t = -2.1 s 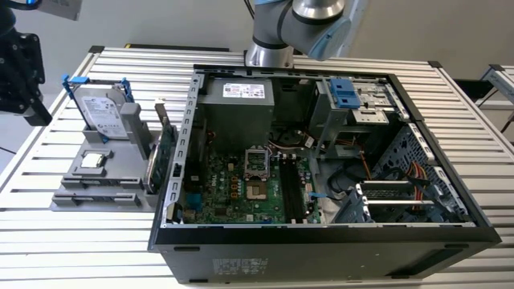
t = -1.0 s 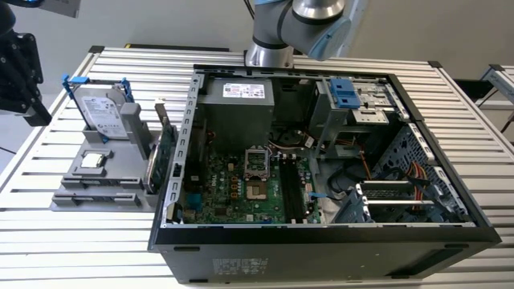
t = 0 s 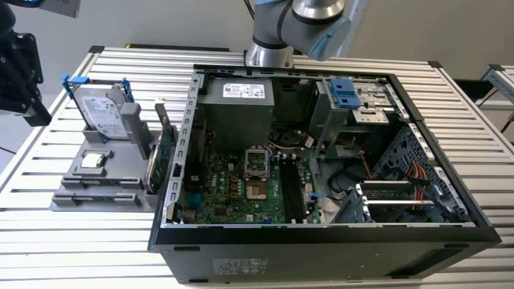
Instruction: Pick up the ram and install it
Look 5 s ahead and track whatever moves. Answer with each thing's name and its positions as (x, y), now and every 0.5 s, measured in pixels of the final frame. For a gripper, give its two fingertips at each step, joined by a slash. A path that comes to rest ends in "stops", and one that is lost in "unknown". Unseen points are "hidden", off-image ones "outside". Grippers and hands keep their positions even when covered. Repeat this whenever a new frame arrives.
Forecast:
gripper: (42, 115)/(37, 126) (46, 92)/(23, 140) (47, 92)/(23, 140) (47, 93)/(24, 141) (49, 95)/(25, 143) (51, 97)/(26, 145) (52, 99)/(28, 147) (54, 101)/(29, 149) (55, 103)/(31, 151) (56, 105)/(33, 152) (58, 107)/(34, 154)

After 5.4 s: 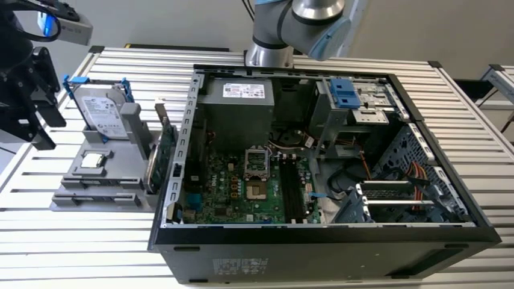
gripper: (59, 108)/(35, 155) (60, 110)/(36, 157) (61, 112)/(38, 159) (63, 114)/(39, 160) (64, 115)/(41, 162) (66, 117)/(42, 164) (67, 119)/(44, 165) (69, 120)/(45, 167) (70, 122)/(47, 169) (71, 124)/(48, 171) (73, 126)/(50, 172)

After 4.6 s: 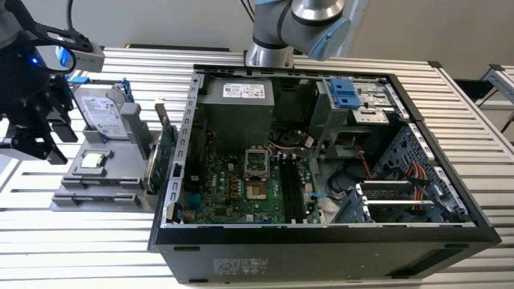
gripper: (72, 125)/(49, 171) (73, 127)/(50, 173) (74, 129)/(52, 175) (75, 130)/(53, 176) (77, 132)/(55, 178) (78, 134)/(57, 180) (79, 136)/(58, 182) (81, 138)/(60, 184) (82, 140)/(61, 185) stops

